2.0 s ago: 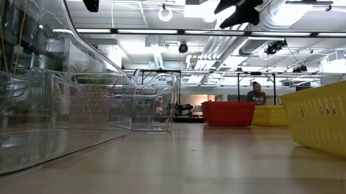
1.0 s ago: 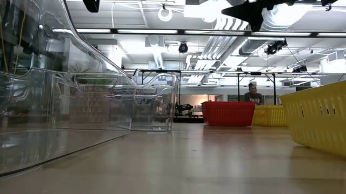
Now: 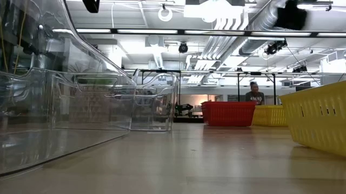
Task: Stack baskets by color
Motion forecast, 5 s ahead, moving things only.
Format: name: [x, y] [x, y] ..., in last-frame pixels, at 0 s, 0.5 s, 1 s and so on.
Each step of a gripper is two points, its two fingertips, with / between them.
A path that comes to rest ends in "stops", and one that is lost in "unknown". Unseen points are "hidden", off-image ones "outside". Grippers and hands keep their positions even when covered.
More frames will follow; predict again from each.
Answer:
yellow plastic basket: [321, 119] [320, 119] [319, 119] [319, 74] [271, 31] [217, 22] [212, 19] [213, 20] [222, 26] [268, 76] [268, 89]
robot's right gripper: [270, 1]/[269, 27] outside outside outside [280, 45]/[280, 45] [206, 23]/[206, 23] [212, 20]/[212, 20] [212, 19]/[212, 19] [225, 27]/[225, 27] [272, 69]/[272, 69] [273, 83]/[273, 83]

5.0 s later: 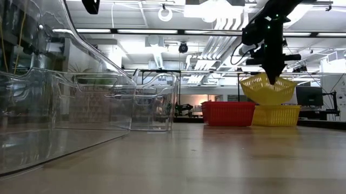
yellow plastic basket: [268, 89] [268, 96] [268, 100] [272, 110] stops
robot's left gripper: outside outside outside outside outside outside outside outside outside [118, 50]/[113, 42] [119, 64]/[112, 57]
robot's right gripper: [273, 83]/[273, 83] [271, 90]/[271, 90] [271, 91]/[271, 91] [268, 88]/[278, 87] [239, 64]/[247, 72] [231, 11]/[230, 27] [232, 4]/[231, 22] [232, 4]/[231, 22] [232, 4]/[231, 22] [232, 6]/[231, 24] [233, 9]/[232, 27]

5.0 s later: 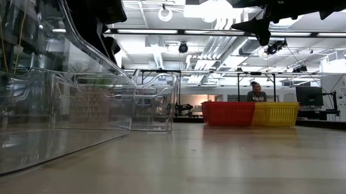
clear plastic bin: [59, 92] [59, 92] [59, 92] [59, 92] [60, 92] [61, 92] [61, 92] [62, 92] [62, 90] [66, 73] [72, 43]
robot's left gripper: [119, 64]/[112, 57] [124, 40]/[123, 29] [107, 45]/[109, 37] [106, 55]/[99, 44] [106, 76]/[101, 73] [107, 54]/[107, 54] [106, 53]/[103, 50] [106, 70]/[98, 65] [107, 66]/[106, 65] [111, 44]/[111, 44] [113, 10]/[113, 10]
robot's right gripper: [233, 9]/[232, 27] [233, 14]/[233, 31] [229, 21]/[229, 38] stops

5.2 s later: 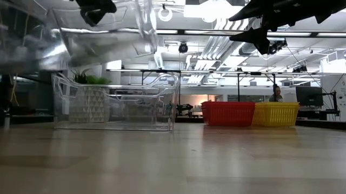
clear plastic bin: [76, 30] [105, 16] [126, 10] [127, 24] [127, 37] [127, 48] [126, 57] [125, 64] [122, 61] [114, 56] [111, 77]
robot's left gripper: [116, 1]/[116, 1] outside outside [99, 13]/[99, 13] [91, 33]/[91, 33] [90, 40]/[90, 40] [87, 44]/[87, 44] [86, 49]/[86, 49] [84, 40]/[84, 40] [75, 41]/[75, 41] [74, 43]/[78, 41]
robot's right gripper: [229, 22]/[230, 39] [229, 22]/[230, 39] [230, 24]/[230, 40] [231, 27]/[232, 43] [232, 30]/[233, 46] [232, 31]/[233, 47] [232, 32]/[234, 47] [233, 32]/[234, 47] [233, 32]/[234, 48] stops

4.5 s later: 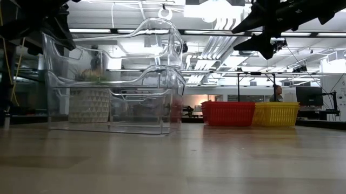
clear plastic bin: [114, 56] [111, 77] [109, 89] stops
robot's left gripper: [75, 41]/[75, 41] [74, 43]/[78, 41] [77, 29]/[89, 19] outside outside outside outside [139, 11]/[144, 0] [114, 67]/[122, 67] [109, 79]/[123, 78] [108, 89]/[122, 87]
robot's right gripper: [232, 34]/[234, 48] [232, 35]/[234, 49] [231, 31]/[232, 46] outside/[224, 15] outside outside outside outside outside stops

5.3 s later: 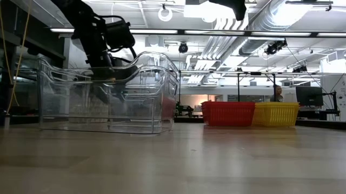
clear plastic bin: [138, 107] [146, 105] [155, 73] [138, 48] [121, 23] [106, 7] [94, 6] [84, 9] [78, 15] [89, 20] [89, 31]
robot's left gripper: [110, 97]/[123, 95] [121, 95]/[122, 95] [134, 69]/[134, 69] outside outside outside outside outside [98, 9]/[98, 9] [104, 16]/[104, 16] [102, 29]/[102, 29]

